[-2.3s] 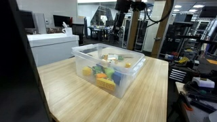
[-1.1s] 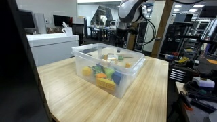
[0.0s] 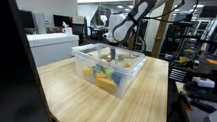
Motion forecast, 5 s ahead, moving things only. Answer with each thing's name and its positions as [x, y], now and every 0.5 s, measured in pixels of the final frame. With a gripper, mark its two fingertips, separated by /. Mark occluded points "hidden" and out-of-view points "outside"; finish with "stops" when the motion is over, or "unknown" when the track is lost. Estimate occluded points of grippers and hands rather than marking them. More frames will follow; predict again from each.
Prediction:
yellow and white block stack: [113, 59] [112, 59] [112, 55] [108, 45] [101, 35] [90, 62] [88, 71] stops
green and white block stack: [115, 56] [115, 56] [115, 56] [115, 56] [115, 56] [115, 56] [115, 56] [115, 56] [116, 56] [118, 57] [119, 58]
green toy block: [121, 58] [121, 58] [121, 58] [121, 58] [121, 58] [121, 58] [121, 58] [122, 58] [123, 58] [124, 58] [126, 59]
gripper: [112, 55]/[112, 61] [112, 57]/[112, 61] [112, 55]/[112, 59] [109, 46]/[109, 49] [97, 31]/[97, 34] [103, 36]/[107, 39] [109, 34]/[108, 37] [119, 48]/[116, 52] [121, 52]/[118, 57] [123, 53]/[120, 57] [123, 52]/[121, 55]

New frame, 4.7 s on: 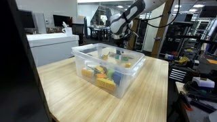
gripper: [123, 53]/[121, 57] [122, 50]/[120, 53] [120, 50]/[120, 53] [121, 55]/[122, 58] [121, 54]/[123, 58] [119, 53]/[120, 58] [118, 51]/[120, 57] [121, 50]/[122, 56] [122, 51]/[121, 56] [121, 51]/[120, 56] [124, 53]/[123, 56]

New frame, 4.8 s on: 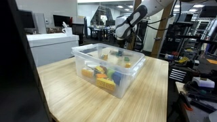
green and white block stack: [120, 54] [123, 54] [115, 45] [104, 38] [97, 36] [96, 57] [92, 75] stops
long brown cardboard piece: [121, 54] [124, 53] [116, 45] [105, 38] [96, 36] [103, 46] [110, 57] [114, 61] [114, 62] [114, 64] [114, 64]
green toy block: [127, 59] [127, 59] [127, 59] [127, 59] [127, 59] [127, 59] [127, 59] [127, 59] [127, 59] [127, 59] [122, 53]
gripper: [123, 52]/[121, 56] [126, 53]/[125, 55] [121, 50]/[120, 52] [106, 38]/[106, 40] [98, 37]/[99, 39] [106, 46]/[111, 48] [106, 34]/[110, 37] [114, 34]/[113, 37] [123, 51]/[123, 55] [126, 56]/[126, 60] [128, 57]/[128, 58]

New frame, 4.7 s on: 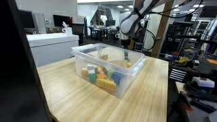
green toy block: [127, 59] [120, 50] [113, 42] [110, 49] [110, 60] stops
small yellow block: [128, 65] [128, 65] [128, 65] [128, 65] [128, 65] [128, 65] [128, 65] hidden hidden hidden [121, 56]
gripper: [126, 56]/[126, 59] [128, 56]/[128, 58] [116, 44]/[116, 46] [106, 34]/[108, 36] [113, 45]/[117, 49] [120, 40]/[124, 43] [126, 50]/[130, 54] [128, 60]/[133, 65] [127, 65]/[130, 70] [125, 65]/[126, 67] [113, 49]/[114, 51]

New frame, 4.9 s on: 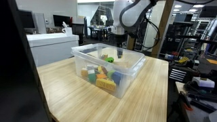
green toy block: [109, 60] [108, 60] [106, 61] [104, 61] hidden hidden hidden hidden hidden hidden hidden
yellow and green block assembly: [105, 57] [105, 57] [105, 57] [105, 57] [105, 57] [105, 57] [105, 57] [105, 57] [104, 54] [98, 39] [98, 35]
gripper: [119, 56]/[120, 58] [102, 34]/[101, 36] [100, 41]/[100, 45] [103, 29]/[99, 30] [108, 44]/[103, 47] [109, 51]/[104, 53] [107, 52]/[102, 54] [107, 55]/[103, 58] [106, 56]/[103, 58] [103, 41]/[99, 43] [96, 30]/[95, 33]

